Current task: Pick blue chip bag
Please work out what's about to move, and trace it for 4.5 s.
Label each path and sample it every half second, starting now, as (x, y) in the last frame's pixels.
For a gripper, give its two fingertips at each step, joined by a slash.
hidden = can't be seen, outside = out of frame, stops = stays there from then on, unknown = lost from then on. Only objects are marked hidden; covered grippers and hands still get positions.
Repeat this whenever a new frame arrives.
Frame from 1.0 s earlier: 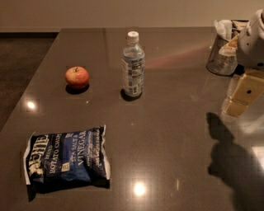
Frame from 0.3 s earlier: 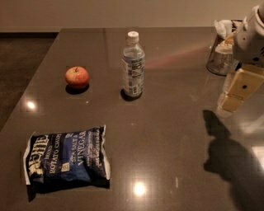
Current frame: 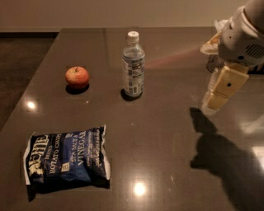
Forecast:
blue chip bag: (67, 157) (67, 157) (67, 157) (67, 157) (67, 157) (67, 157) (67, 157) (67, 155) (68, 149) (77, 127)
robot gripper: (207, 112)/(201, 50) (181, 125)/(171, 59) (154, 149)/(142, 74) (132, 167)/(122, 94) (109, 186)/(102, 114) (100, 185)/(96, 120) (91, 184)/(90, 126) (86, 177)/(87, 132) (88, 157)/(89, 138) (96, 132)/(95, 117)

